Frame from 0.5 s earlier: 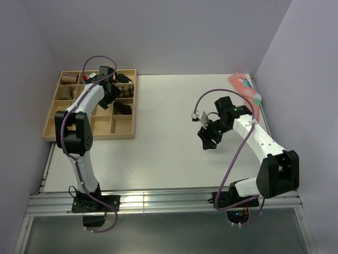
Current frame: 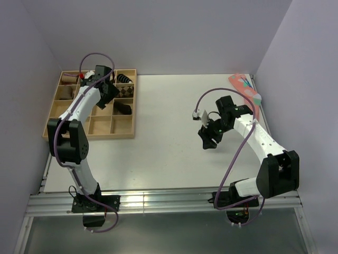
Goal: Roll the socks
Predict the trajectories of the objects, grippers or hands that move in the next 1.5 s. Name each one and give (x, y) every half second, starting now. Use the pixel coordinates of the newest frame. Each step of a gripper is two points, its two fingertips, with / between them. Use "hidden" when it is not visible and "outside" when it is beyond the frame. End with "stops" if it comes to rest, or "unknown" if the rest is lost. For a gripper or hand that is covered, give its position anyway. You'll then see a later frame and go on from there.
robot's left gripper: (105, 106)/(115, 96) (124, 94)/(139, 87) (141, 107)/(159, 106) (141, 109)/(159, 110)
robot's right gripper: (204, 148)/(207, 140) (203, 137)/(208, 129) (204, 124)/(217, 113) (208, 117)/(222, 107)

